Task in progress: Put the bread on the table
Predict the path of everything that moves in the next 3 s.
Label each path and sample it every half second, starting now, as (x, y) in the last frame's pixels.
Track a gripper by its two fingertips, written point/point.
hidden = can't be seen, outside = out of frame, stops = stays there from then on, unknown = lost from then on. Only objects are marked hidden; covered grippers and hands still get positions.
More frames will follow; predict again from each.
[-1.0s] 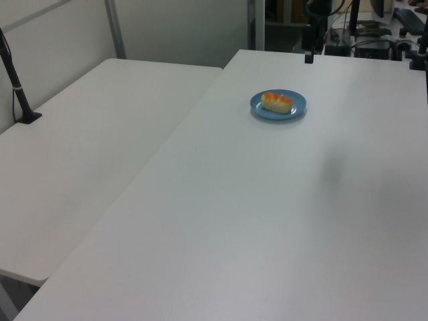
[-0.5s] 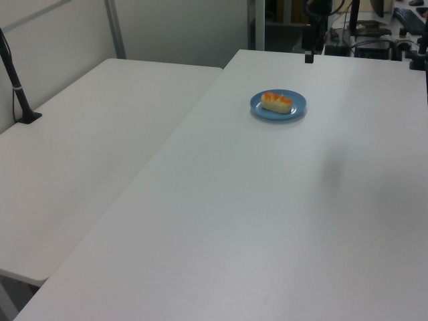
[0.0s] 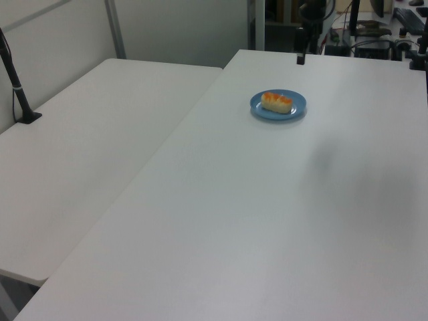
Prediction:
golden bread loaf: (277, 103) (277, 103) (276, 102) (291, 91) (328, 105) (357, 104) (365, 108)
gripper: (313, 53)/(302, 65) (298, 72)/(280, 81) (288, 99)/(271, 108) (284, 82)/(274, 89) (332, 103)/(330, 112) (359, 104)/(357, 114) (360, 91)/(357, 105)

